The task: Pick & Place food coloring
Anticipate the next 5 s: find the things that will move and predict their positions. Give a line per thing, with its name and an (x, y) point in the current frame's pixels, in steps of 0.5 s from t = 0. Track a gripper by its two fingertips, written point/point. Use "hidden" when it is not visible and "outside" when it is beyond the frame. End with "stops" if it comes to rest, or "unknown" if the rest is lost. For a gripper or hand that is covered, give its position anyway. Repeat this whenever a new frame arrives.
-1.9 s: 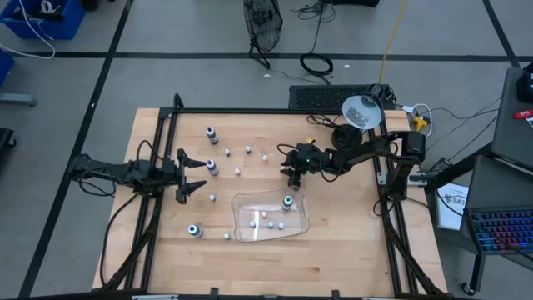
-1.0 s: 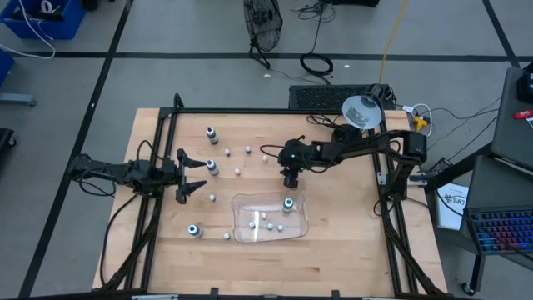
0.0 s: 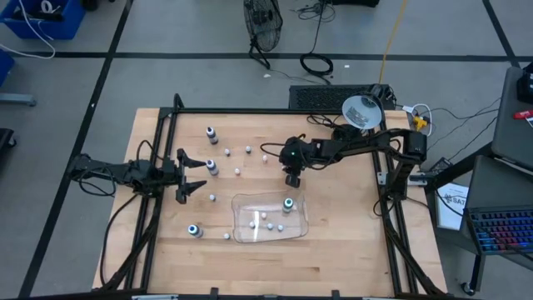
small pink-tinted cap: hidden hidden (274, 165) hidden hidden hidden hidden (257, 217) (257, 217) hidden hidden
robot's right gripper: (281, 168)/(282, 164) (277, 165)/(277, 163) (272, 177)/(272, 175) (270, 211)/(270, 209) (270, 216)/(270, 214) (272, 217)/(272, 215) (275, 218)/(275, 216) (259, 210)/(259, 207) (249, 208)/(249, 206) (255, 206)/(255, 204) (257, 209)/(256, 204)

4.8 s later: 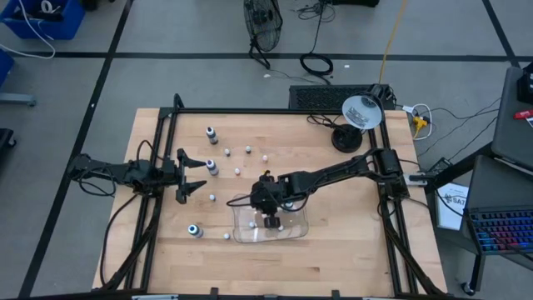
robot's left gripper: (207, 164)/(208, 181) (207, 164)/(208, 181) (207, 164)/(208, 181) (207, 164)/(208, 181) (207, 164)/(208, 181) (207, 164)/(208, 181) (207, 164)/(208, 181) (207, 164)/(208, 181) (206, 162)/(207, 179) (203, 153)/(206, 169) (199, 146)/(205, 157)
robot's right gripper: (257, 207)/(257, 205) (255, 209)/(255, 203) (267, 196)/(267, 189) (310, 180)/(309, 173) (314, 174)/(315, 168) (323, 172)/(324, 166) stops

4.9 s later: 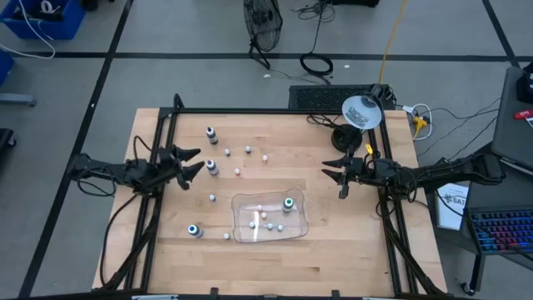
robot's left gripper: (201, 149)/(206, 161) (208, 158)/(212, 171) (227, 187)/(226, 205) (221, 218)/(224, 236) (221, 221)/(226, 238) (225, 229)/(229, 246) (224, 224)/(227, 241) (228, 224)/(231, 242) (227, 227)/(230, 243) (231, 234)/(232, 242) (229, 238)/(230, 244)

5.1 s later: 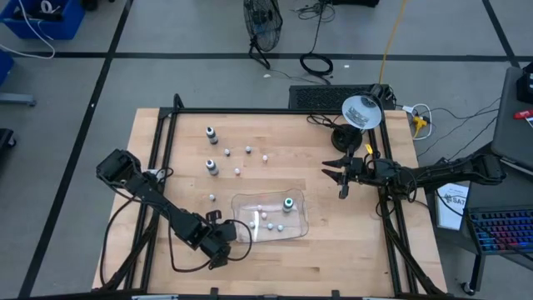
robot's left gripper: (229, 237)/(230, 244) (229, 236)/(230, 243) (229, 236)/(230, 243) (229, 236)/(230, 243) (230, 239)/(230, 242) (227, 244)/(227, 248) (253, 210)/(253, 214) (258, 214)/(258, 218) (260, 219)/(260, 223) (261, 222)/(261, 227) (264, 218)/(264, 231)

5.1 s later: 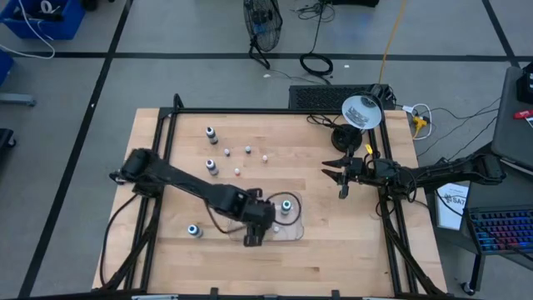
robot's left gripper: (266, 214)/(265, 228) (225, 187)/(232, 199) (201, 191)/(211, 197) (203, 193)/(214, 199) (205, 193)/(216, 198) (209, 194)/(217, 198) (210, 194)/(216, 198) stops

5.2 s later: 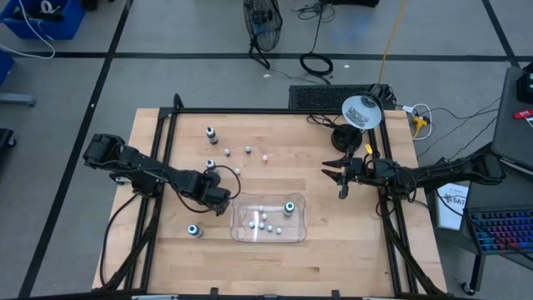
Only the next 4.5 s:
robot's left gripper: (209, 198)/(212, 200) (216, 196)/(219, 198) (258, 201)/(259, 205) (260, 203)/(261, 206) (253, 210)/(254, 213) (253, 214)/(254, 217) (255, 211)/(256, 217) (255, 207)/(259, 219) (229, 214)/(235, 228) (187, 223)/(198, 228)

